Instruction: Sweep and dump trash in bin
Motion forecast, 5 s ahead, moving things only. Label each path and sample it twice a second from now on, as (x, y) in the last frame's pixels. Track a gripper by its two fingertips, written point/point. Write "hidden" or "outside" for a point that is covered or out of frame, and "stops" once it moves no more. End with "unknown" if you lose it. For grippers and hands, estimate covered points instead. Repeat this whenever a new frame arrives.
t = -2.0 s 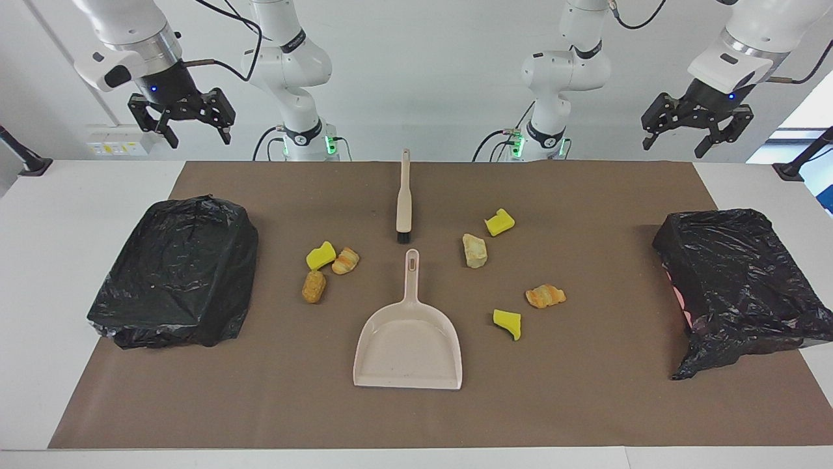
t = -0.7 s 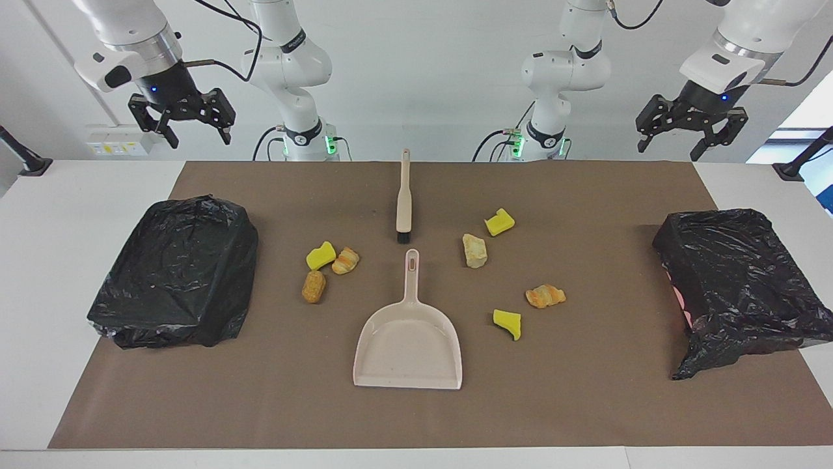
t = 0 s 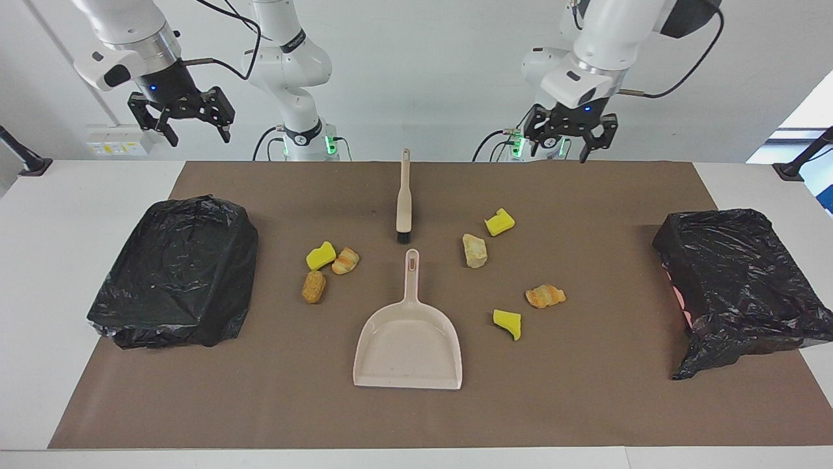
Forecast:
beige hand brush: (405, 201) (405, 201) (405, 201) (405, 201) (405, 201) (407, 203) (438, 204) (523, 261) (574, 296) (552, 281) (531, 267)
golden croissant: (545, 296) (545, 296) (545, 296) (545, 296) (545, 296) (545, 296) (545, 296) (545, 296) (541, 293) (524, 282) (506, 271)
robot's left gripper: (485, 159)/(527, 164) (423, 160)/(460, 164) (397, 165)/(430, 168) (394, 169)/(425, 172) (395, 175)/(421, 177) (407, 176)/(415, 177) (439, 180)/(448, 179) (511, 229)/(521, 228) (583, 267)/(594, 268) (586, 267)/(597, 270) (547, 235)/(556, 240)
robot's right gripper: (180, 144)/(228, 141) (195, 182)/(241, 178) (206, 190)/(251, 187) (221, 195)/(264, 194) (232, 197)/(276, 196) (232, 197)/(276, 196) (238, 199)/(282, 198) (290, 235)/(331, 236) (350, 260)/(388, 264) (391, 280)/(428, 280) (402, 281)/(421, 282)

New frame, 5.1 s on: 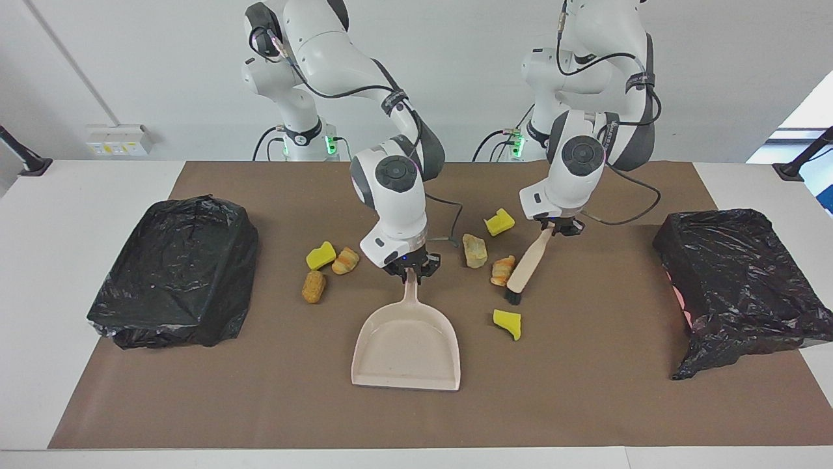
beige hand brush: (527, 264) (547, 269) (556, 300) (553, 324) (536, 299) (524, 258) (541, 261) (524, 257) (471, 238) (457, 214) (482, 194)
beige dustpan: (406, 337) (415, 339) (413, 313) (404, 278) (409, 261) (418, 242) stops
yellow sponge wedge: (508, 323) (508, 323) (508, 323) (508, 323) (498, 308) (479, 281) (480, 280) (473, 281) (451, 284) (448, 264) (447, 265)
pale bread chunk: (475, 250) (475, 250) (475, 250) (475, 250) (475, 250) (475, 250) (475, 250) (469, 245) (450, 231) (435, 216) (443, 218)
golden croissant: (504, 270) (501, 268) (501, 268) (501, 268) (501, 268) (501, 268) (501, 268) (488, 264) (449, 249) (431, 237) (432, 237)
robot's left gripper: (545, 230)/(554, 234) (558, 229)/(567, 234) (582, 279)/(592, 284) (575, 291)/(583, 298) (551, 263)/(558, 270) (544, 221)/(552, 227) (543, 228)/(552, 230) (505, 222)/(514, 224) (461, 195)/(470, 198) (464, 170)/(473, 172) (490, 161)/(498, 159)
robot's right gripper: (404, 282)/(419, 282) (403, 283)/(415, 282) (365, 261)/(377, 255) (353, 243)/(360, 234) (359, 231)/(364, 222) (367, 222)/(372, 214) stops

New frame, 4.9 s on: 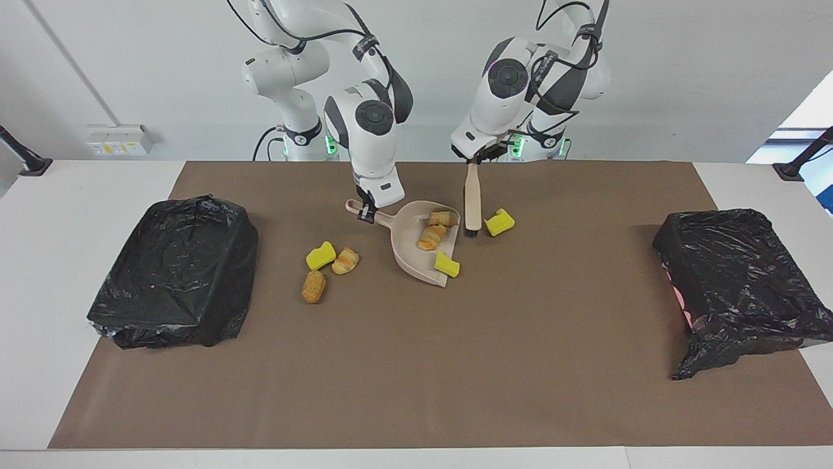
beige hand brush: (472, 195) (521, 192) (497, 213) (462, 221) (459, 214) (458, 201) (445, 186) (436, 177) (432, 176) stops
beige dustpan: (422, 238) (423, 241) (423, 241) (422, 241) (422, 241) (403, 241) (362, 242) (326, 243) (227, 232) (154, 235) (122, 242)
yellow sponge block: (500, 223) (498, 225) (484, 233) (448, 246) (434, 245) (414, 245) (372, 246) (337, 248) (237, 236) (168, 239) (143, 247)
yellow sponge wedge: (446, 264) (449, 266) (448, 266) (439, 270) (429, 266) (406, 267) (360, 269) (321, 271) (219, 260) (150, 262) (129, 269)
pale bread chunk: (442, 218) (444, 220) (442, 220) (434, 217) (427, 215) (410, 215) (374, 212) (343, 212) (249, 204) (183, 211) (155, 220)
golden croissant: (432, 237) (433, 238) (433, 238) (430, 237) (419, 235) (397, 235) (357, 233) (323, 233) (225, 223) (153, 227) (122, 236)
robot's left gripper: (483, 159)/(492, 157) (503, 169)/(510, 165) (461, 202)/(468, 198) (420, 188)/(429, 187) (446, 184)/(455, 183) (461, 167)/(470, 166) (442, 156)/(450, 155) (423, 150)/(431, 150) (423, 151)/(431, 151) (420, 158)/(428, 158) (423, 150)/(431, 150)
robot's right gripper: (370, 224)/(373, 215) (371, 226)/(374, 217) (371, 226)/(374, 217) (371, 226)/(374, 217) (371, 226)/(374, 217) (368, 229)/(372, 219) (317, 220)/(323, 210) (227, 213)/(236, 203) (142, 200)/(152, 190) (75, 199)/(85, 189) (36, 217)/(45, 207)

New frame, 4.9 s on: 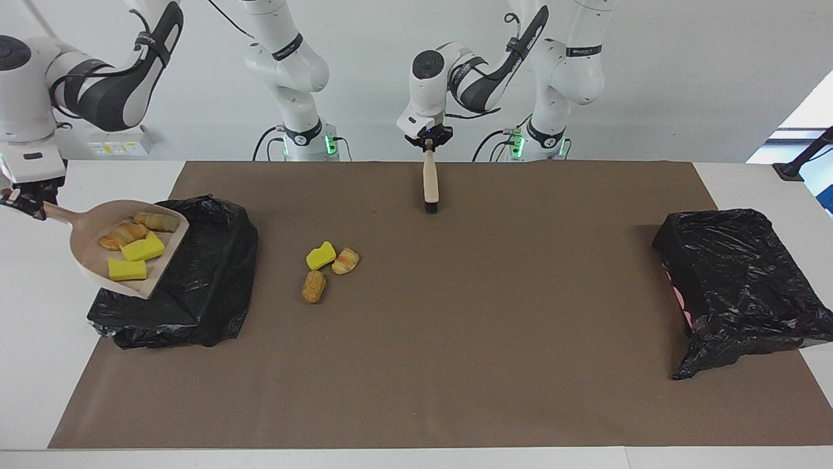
beige dustpan: (124, 242) (114, 242) (110, 241) (116, 230) (133, 213) (193, 222) (296, 241) (387, 269) (418, 304) (431, 314) (439, 313)
yellow sponge block: (142, 248) (150, 248) (173, 264) (183, 265) stops
yellow sponge wedge: (126, 270) (145, 270) (175, 288) (184, 293) stops
pale bread chunk: (156, 220) (150, 221) (195, 236) (207, 240) stops
golden croissant: (122, 236) (126, 238) (169, 250) (175, 258) stops
robot's left gripper: (423, 150)/(431, 150) (416, 150)/(437, 150) (430, 177)/(463, 179) (504, 186)/(548, 192) (611, 156)/(662, 161) (638, 157)/(688, 164) (647, 149)/(697, 158) (638, 143)/(686, 153) stops
robot's right gripper: (38, 217)/(48, 206) (24, 224)/(30, 212) (20, 224)/(24, 212) (27, 212)/(30, 200) (82, 174)/(88, 163) (156, 177)/(167, 169) (272, 184)/(285, 180) (386, 208)/(399, 208) (416, 252)/(429, 253) (431, 257)/(443, 258) (434, 259)/(446, 259)

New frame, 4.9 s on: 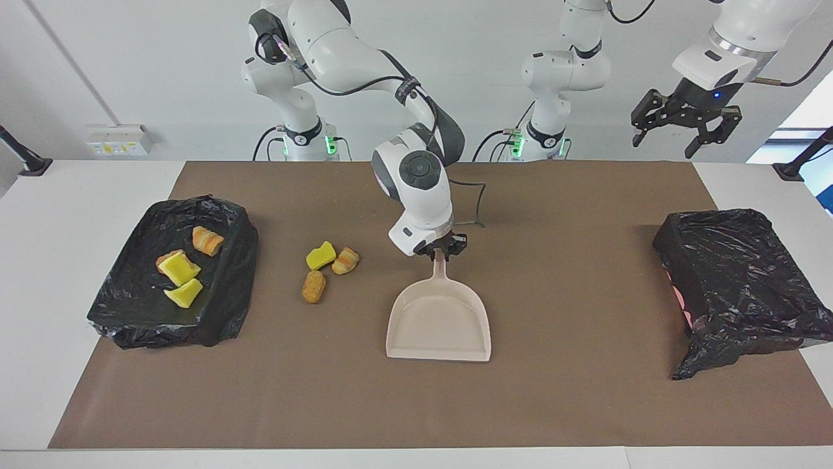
beige hand brush: (420, 173) (420, 173) (420, 173) (420, 173) (420, 173) (420, 173) (420, 173) (420, 173) (417, 175) (405, 177) (381, 182)
robot's left gripper: (640, 145)/(688, 155) (640, 145)/(689, 155) (638, 151)/(687, 160) (571, 188)/(618, 199) (489, 223)/(532, 231) (440, 249)/(478, 255) (431, 255)/(468, 260) (425, 261)/(458, 266) (434, 264)/(446, 266) (447, 258)/(459, 261) (472, 257)/(482, 264)
robot's right gripper: (434, 259)/(446, 259) (424, 258)/(453, 256) (390, 246)/(427, 245) (378, 179)/(415, 181) (400, 149)/(432, 154) (405, 144)/(434, 150) (408, 139)/(436, 143) (409, 143)/(437, 146) (421, 149)/(429, 150) (424, 151)/(432, 152) (388, 148)/(397, 150)

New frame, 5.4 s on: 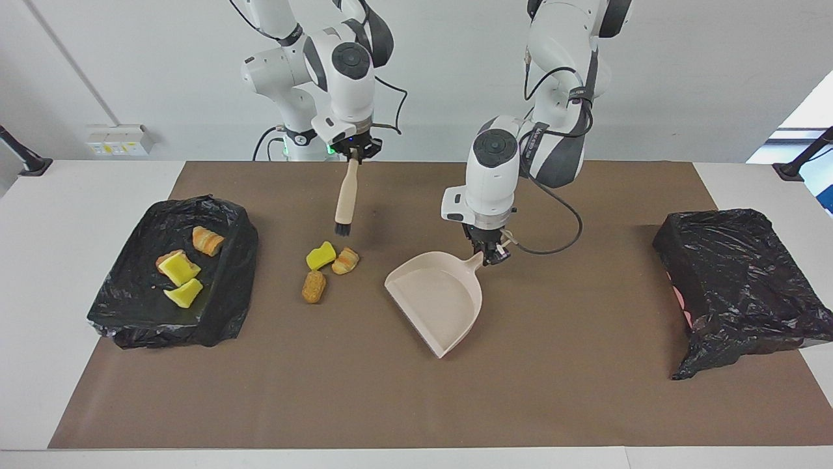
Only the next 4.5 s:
beige hand brush: (348, 194) (321, 217) (294, 239) (304, 244) (343, 235) (381, 226) (369, 229) (324, 254) (308, 281) (361, 268)
beige dustpan: (440, 296) (430, 282) (421, 268) (419, 261) (423, 260) (428, 258) stops
notched yellow sponge piece: (320, 255) (320, 255) (320, 255) (339, 252) (370, 247) (402, 242) (408, 241) stops
small striped bread roll: (345, 261) (345, 261) (345, 261) (358, 262) (381, 264) (404, 265) (408, 266) (410, 267) (411, 267) (419, 266)
brown oval nugget: (314, 287) (314, 287) (314, 287) (317, 287) (322, 287) (327, 288) (328, 288) (328, 288) (338, 286) (383, 280)
robot's left gripper: (480, 254)/(487, 263) (466, 244)/(472, 253) (457, 235)/(461, 244) (459, 231)/(464, 241) (463, 231)/(467, 240) (466, 232)/(470, 241) (469, 233)/(474, 242) stops
robot's right gripper: (341, 164)/(351, 165) (295, 195)/(305, 196) (280, 212)/(290, 213) (312, 206)/(321, 206) (369, 196)/(378, 196) (392, 187)/(400, 187) (332, 204)/(343, 203) (283, 243)/(294, 242) (316, 241)/(326, 239) (385, 216)/(394, 214)

